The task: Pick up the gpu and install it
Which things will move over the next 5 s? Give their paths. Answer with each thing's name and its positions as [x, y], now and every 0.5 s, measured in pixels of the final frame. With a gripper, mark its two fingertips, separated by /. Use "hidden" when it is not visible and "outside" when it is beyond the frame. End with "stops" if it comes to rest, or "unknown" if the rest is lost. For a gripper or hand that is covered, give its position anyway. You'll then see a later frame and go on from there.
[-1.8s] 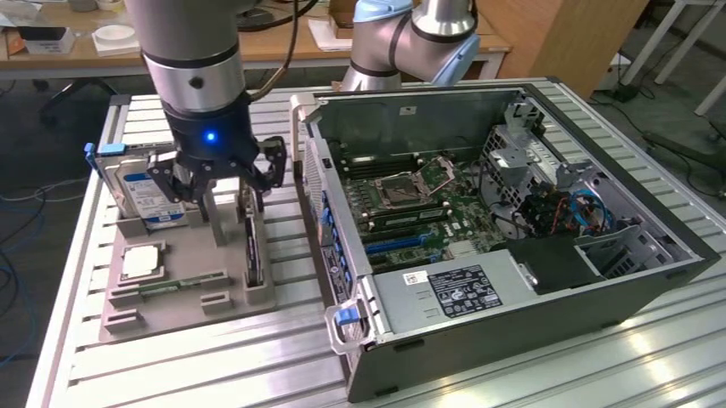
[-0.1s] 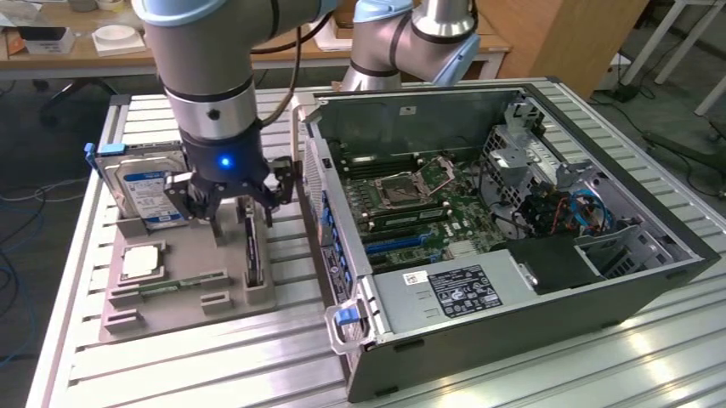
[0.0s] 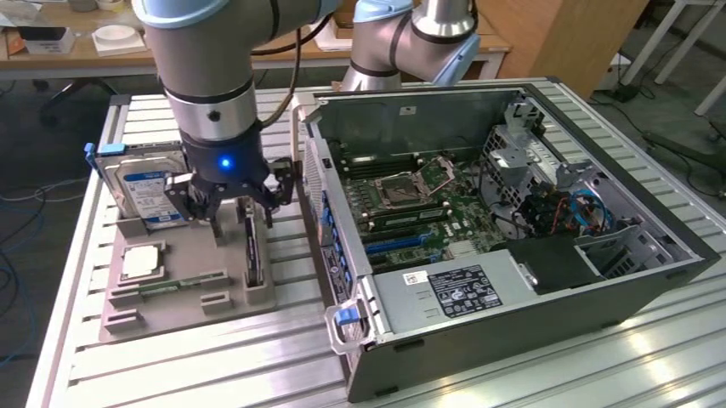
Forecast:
gripper: [268, 224]/[221, 232] [268, 227]/[222, 235] [269, 230]/[223, 238] [269, 232]/[224, 240] [269, 236]/[225, 244] stops

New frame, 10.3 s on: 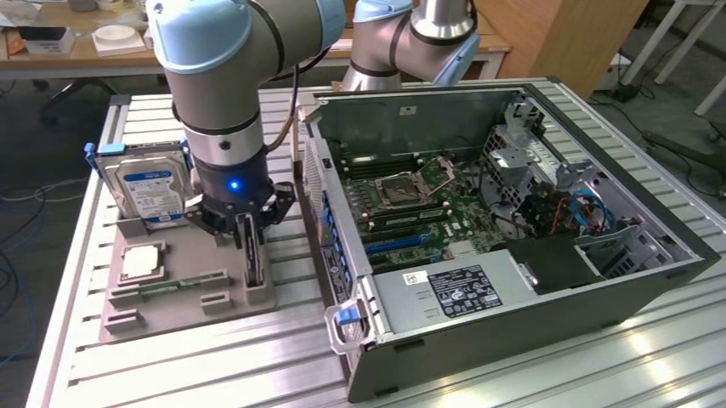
graphics card: [251, 239] [251, 239] [251, 239] [251, 239] [251, 239] [250, 238] [249, 233] [247, 227] [245, 215] [242, 203] [239, 188]
gripper: [261, 240]/[241, 243] [260, 240]/[243, 243] [257, 241]/[245, 243] [257, 241]/[245, 243] [257, 241]/[245, 243] [257, 240]/[245, 242] [256, 234]/[244, 236] [255, 228]/[242, 230] [253, 217]/[240, 219] [251, 204]/[237, 206] [249, 192]/[235, 194]

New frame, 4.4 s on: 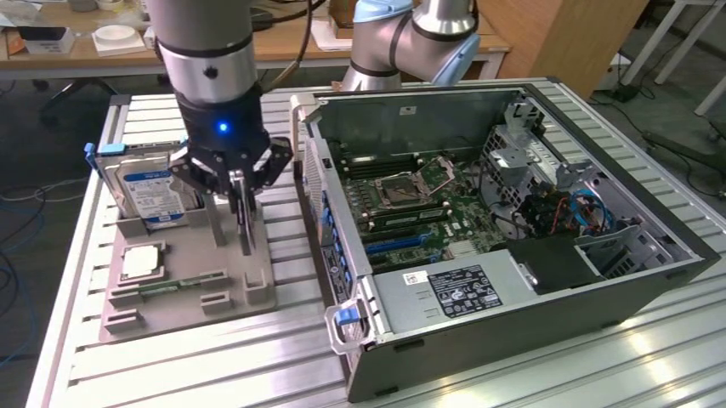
graphics card: [243, 206] [240, 191] [237, 176] [234, 161] [231, 146] [229, 137] [228, 131] [227, 129] [243, 127] [262, 126] [282, 125]
gripper: [251, 207]/[238, 209] [249, 195]/[235, 197] [247, 183]/[233, 185] [245, 168]/[230, 169] [241, 148]/[226, 150] [239, 136]/[223, 138] [240, 141]/[223, 143] [239, 136]/[222, 138] [245, 136]/[228, 137] [263, 134]/[247, 136] [284, 132]/[268, 133]

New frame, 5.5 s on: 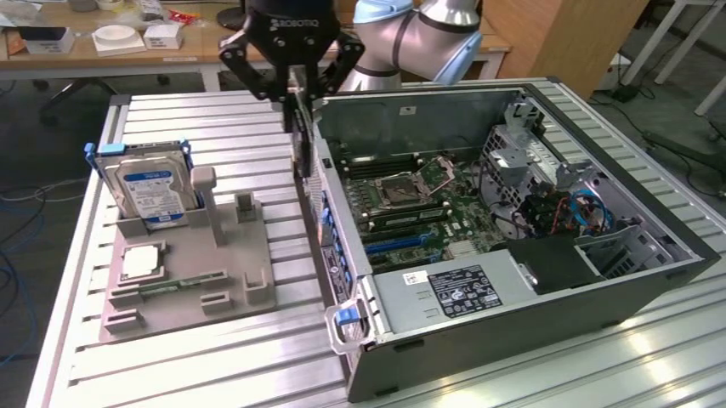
graphics card: [302, 124] [322, 122] [340, 124] [357, 124] [374, 124] [390, 122] [406, 121] [422, 120] [438, 118] [449, 118] [455, 118]
gripper: [305, 130]/[290, 132] [325, 129]/[310, 131] [341, 129]/[327, 131] [359, 130]/[345, 131] [372, 130]/[359, 132] [386, 129]/[373, 131] [403, 127]/[390, 129] [420, 126]/[407, 127] [433, 125]/[421, 127] [443, 125]/[431, 126] [450, 125]/[438, 127]

